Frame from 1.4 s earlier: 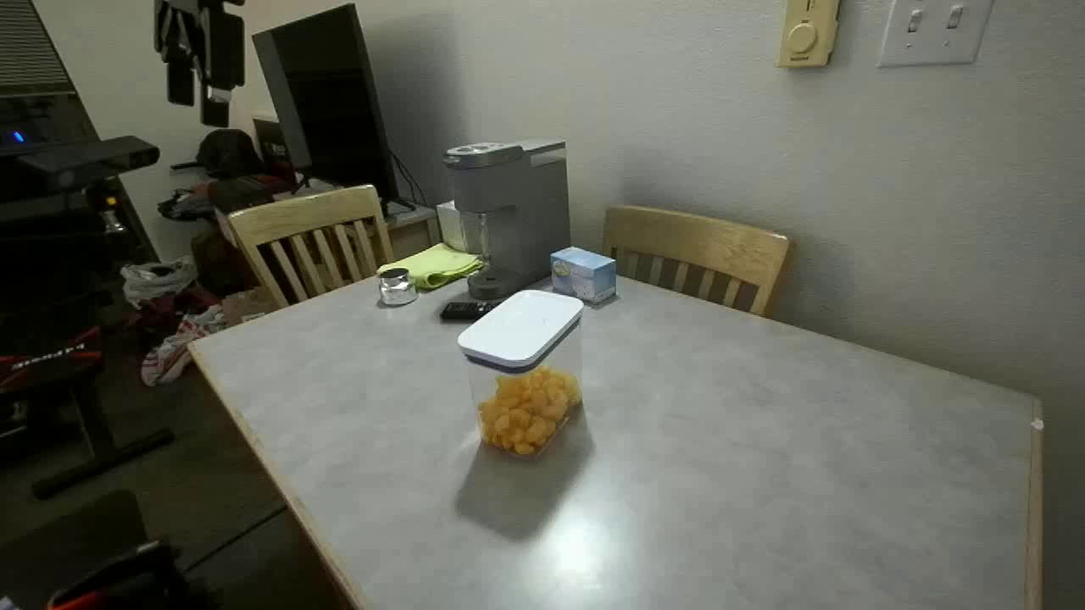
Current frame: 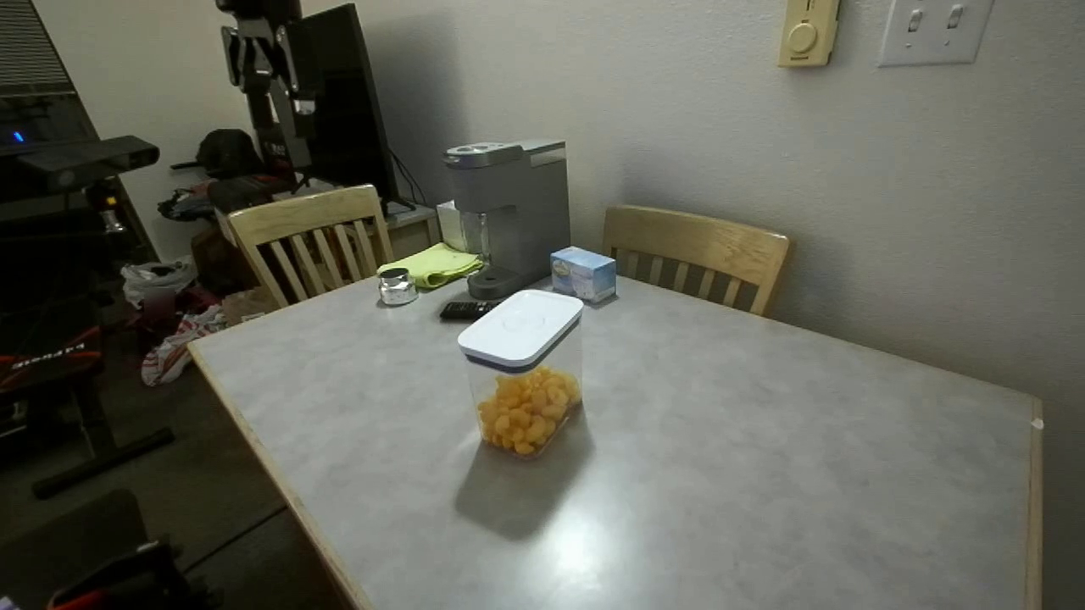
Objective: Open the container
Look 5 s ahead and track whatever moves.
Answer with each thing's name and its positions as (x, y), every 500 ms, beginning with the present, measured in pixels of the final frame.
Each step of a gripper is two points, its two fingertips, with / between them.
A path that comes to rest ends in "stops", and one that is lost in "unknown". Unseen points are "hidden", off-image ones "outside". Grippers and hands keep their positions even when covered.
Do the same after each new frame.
gripper: (309, 135)/(270, 128) (394, 151)/(351, 154) (447, 169)/(404, 172) (479, 194)/(437, 192) (491, 217)/(450, 212) (500, 230)/(461, 223) (529, 227)/(506, 225) (527, 233)/(527, 233) (517, 253)/(516, 253) (503, 287)/(503, 287) (508, 324)/(507, 324)

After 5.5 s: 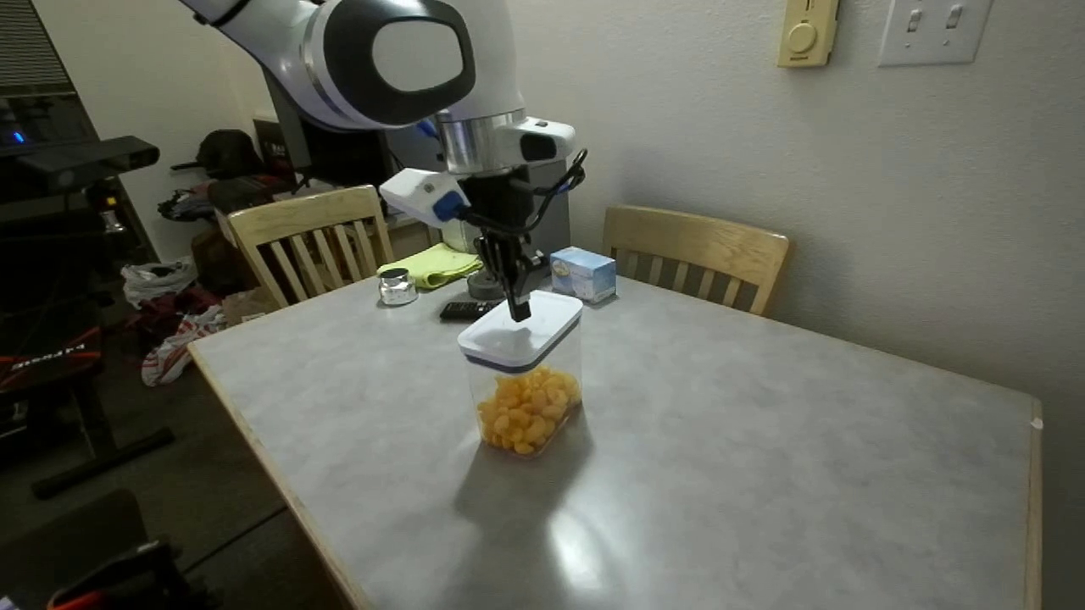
gripper: (522, 317)/(522, 317) (524, 318)/(524, 318) (529, 320)/(529, 320) (530, 322)/(529, 322) (529, 327)/(529, 327) (529, 320)/(529, 319) (524, 239)/(523, 238) (531, 223)/(507, 214) (535, 261)/(495, 243) (539, 303)/(500, 281) (544, 320)/(505, 295)

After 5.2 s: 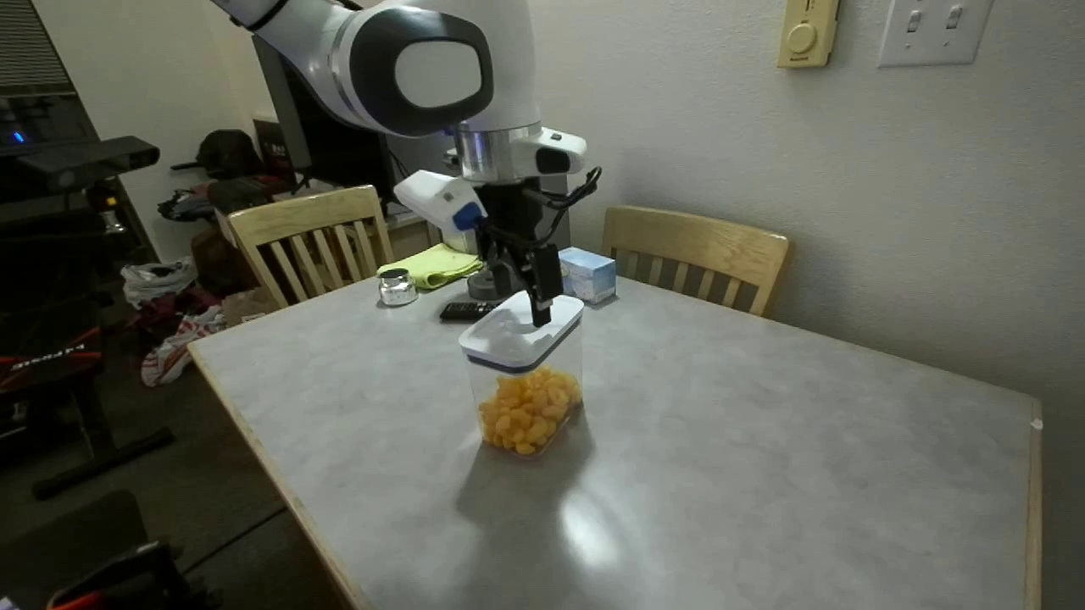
white container lid: (520, 330) (519, 329) (519, 329) (521, 325) (532, 292) (548, 279) (564, 277) (618, 286) (629, 290) (610, 364) (611, 401)
gripper: (542, 321)/(505, 296) (536, 323)/(512, 306) (534, 322)/(513, 307) (536, 320)/(515, 304) (549, 284)/(526, 271) (553, 259)/(531, 248) (575, 262)/(549, 252) (637, 275)/(605, 265) (652, 282)/(616, 267) (627, 355)/(594, 337) (634, 411)/(601, 391)

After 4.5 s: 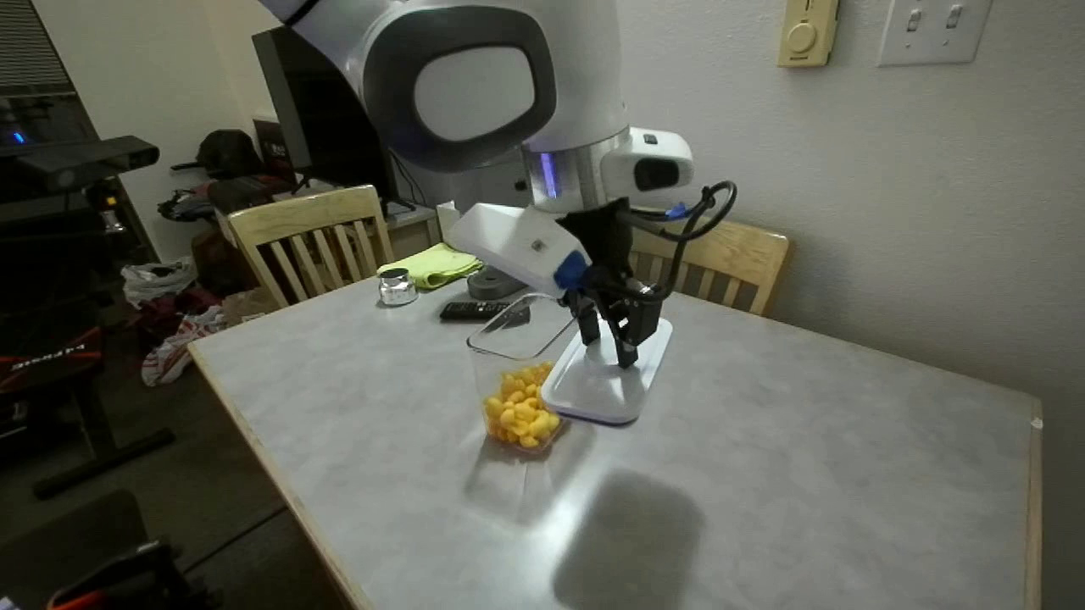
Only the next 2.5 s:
white container lid: (609, 369) (611, 403) (613, 437) (615, 464) stops
gripper: (628, 360)/(594, 342) (634, 414)/(601, 394) (630, 443)/(602, 419) (626, 462)/(602, 435) (622, 462)/(595, 429) (661, 359)/(608, 335)

